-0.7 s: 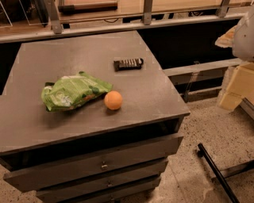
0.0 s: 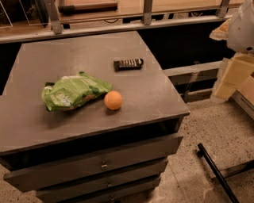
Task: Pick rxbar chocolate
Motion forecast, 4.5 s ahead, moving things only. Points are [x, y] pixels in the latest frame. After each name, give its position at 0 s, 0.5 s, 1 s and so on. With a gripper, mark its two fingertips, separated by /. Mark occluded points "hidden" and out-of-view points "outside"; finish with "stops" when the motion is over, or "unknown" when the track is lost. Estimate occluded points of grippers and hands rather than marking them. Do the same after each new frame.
black rxbar chocolate bar: [128, 65] [128, 65] [128, 65] [128, 65] [128, 65] [128, 65] [128, 65] [128, 65] [127, 68] [126, 69]
robot gripper: [217, 100]/[211, 36] [189, 85]/[185, 32] [161, 69]/[159, 27] [138, 60]/[140, 27] [130, 67]/[135, 36] [126, 73]/[131, 45] [125, 76]/[128, 53] [125, 77]/[126, 59] [125, 75]/[125, 62] [125, 74]/[125, 63]

